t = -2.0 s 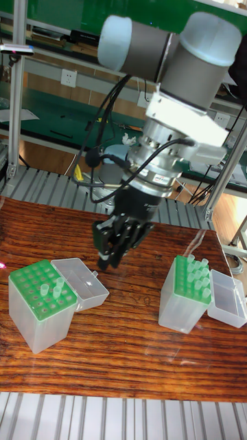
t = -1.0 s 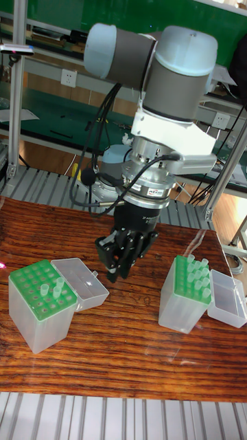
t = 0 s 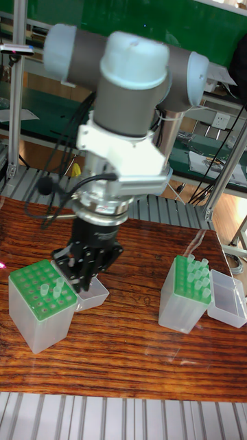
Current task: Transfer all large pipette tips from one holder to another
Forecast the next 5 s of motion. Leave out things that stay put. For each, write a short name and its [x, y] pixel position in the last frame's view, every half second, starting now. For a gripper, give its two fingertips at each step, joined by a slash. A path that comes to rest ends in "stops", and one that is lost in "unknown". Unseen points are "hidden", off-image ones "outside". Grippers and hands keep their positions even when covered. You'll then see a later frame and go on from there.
black two-finger gripper: [77, 292]/[86, 290] [70, 294]/[81, 291] [63, 296]/[75, 292] [58, 298]/[72, 293] [58, 299]/[71, 294] [57, 299]/[70, 295] [54, 301]/[67, 296] [53, 299]/[65, 295] [53, 298]/[64, 294] [54, 297]/[64, 294] [54, 297]/[64, 294]

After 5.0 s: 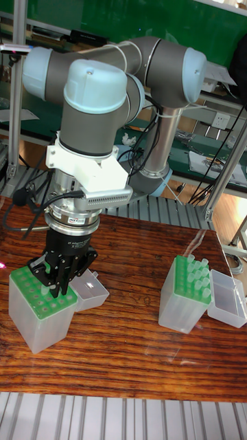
clear pipette tip holder with green rack: [52, 301] [50, 303] [49, 305] [47, 307] [45, 310] [43, 313] stops
large translucent pipette tip: [54, 308] [57, 304] [59, 301] [61, 297] [69, 285] [79, 270] [100, 264] [129, 264] [150, 264] [158, 264] [166, 264]
large translucent pipette tip: [57, 299] [56, 300] [56, 301] [56, 302] [55, 305] [53, 308] stops
large translucent pipette tip: [42, 306] [43, 308] [44, 310] [45, 312] [46, 316] [47, 322] [47, 324] stops
black two-finger gripper: [54, 297]/[64, 294] [57, 291]/[67, 288] [60, 284]/[70, 282] [63, 278]/[73, 276] [72, 265]/[82, 263] [82, 249]/[93, 247] [104, 243]/[115, 241] [134, 243]/[143, 241] [154, 243]/[164, 241] [162, 242]/[171, 241] [170, 242]/[179, 242]

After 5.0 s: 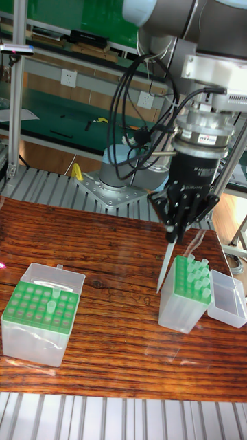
large translucent pipette tip: [166, 264] [186, 258] [187, 261] [182, 261] [186, 261] [208, 262] [209, 261] [205, 261] [204, 262] [204, 264] [203, 266]
black two-finger gripper: [170, 242]/[179, 242] [189, 234]/[198, 234] [191, 238]/[200, 238] [187, 238]/[195, 238] [193, 238]/[201, 239] [215, 240]/[224, 241] [217, 240]/[225, 241] [214, 240]/[222, 241] [213, 242]/[221, 242] [212, 243]/[220, 244] [211, 245]/[219, 245]

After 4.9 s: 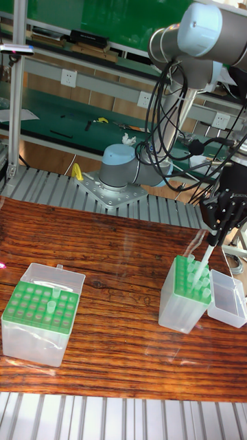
large translucent pipette tip: [203, 266] [202, 267] [197, 275] [188, 296] [184, 304] stops
black two-finger gripper: [211, 244]/[219, 245] [210, 246]/[218, 246] [209, 246]/[218, 247] [207, 247]/[218, 246] [196, 250]/[207, 249] [167, 257]/[177, 256] [139, 265]/[148, 263] [132, 267]/[139, 266] [124, 269]/[130, 269] [91, 278]/[97, 276] [81, 278]/[89, 277]

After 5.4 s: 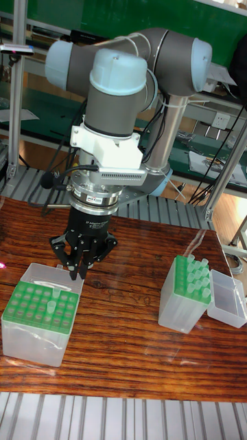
large translucent pipette tip: [53, 310] [53, 310] [53, 310] [53, 310] [53, 310] [53, 310] [53, 310] [53, 310] [53, 308] [56, 299] [58, 289]
large translucent pipette tip: [47, 324] [47, 324] [47, 324] [47, 324] [47, 324] [47, 324] [47, 324] [47, 324] [48, 324] [50, 321] [52, 317]
black two-finger gripper: [73, 279]/[83, 278] [62, 280]/[76, 279] [53, 281]/[70, 280] [51, 286]/[68, 285] [50, 291]/[67, 290] [48, 296]/[65, 295] [50, 296]/[64, 295] [51, 296]/[63, 296] [53, 295]/[62, 294] [56, 284]/[66, 284] [60, 273]/[70, 273]

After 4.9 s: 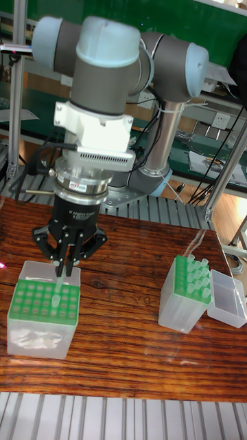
clear pipette tip holder with green rack: [44, 310] [44, 308] [45, 305] [45, 305] [44, 306] [42, 307] [42, 310] [42, 314] [42, 318] [42, 319] [42, 321]
large translucent pipette tip: [58, 292] [62, 278] [67, 264] [67, 259] [64, 261] [61, 263] [59, 265] [58, 270] [62, 267] [74, 253] [86, 240]
large translucent pipette tip: [52, 318] [51, 313] [51, 307] [50, 307] [48, 311] [46, 314] [43, 318] [39, 323] [36, 327] [35, 329] [35, 330]
black two-finger gripper: [59, 276]/[69, 276] [64, 261]/[74, 261] [70, 246]/[80, 246] [69, 240]/[79, 241] [66, 242]/[76, 242] [63, 244]/[73, 243] [61, 246]/[72, 246] [61, 250]/[71, 250] [65, 246]/[75, 246] [77, 230]/[88, 231] [89, 215]/[100, 215]

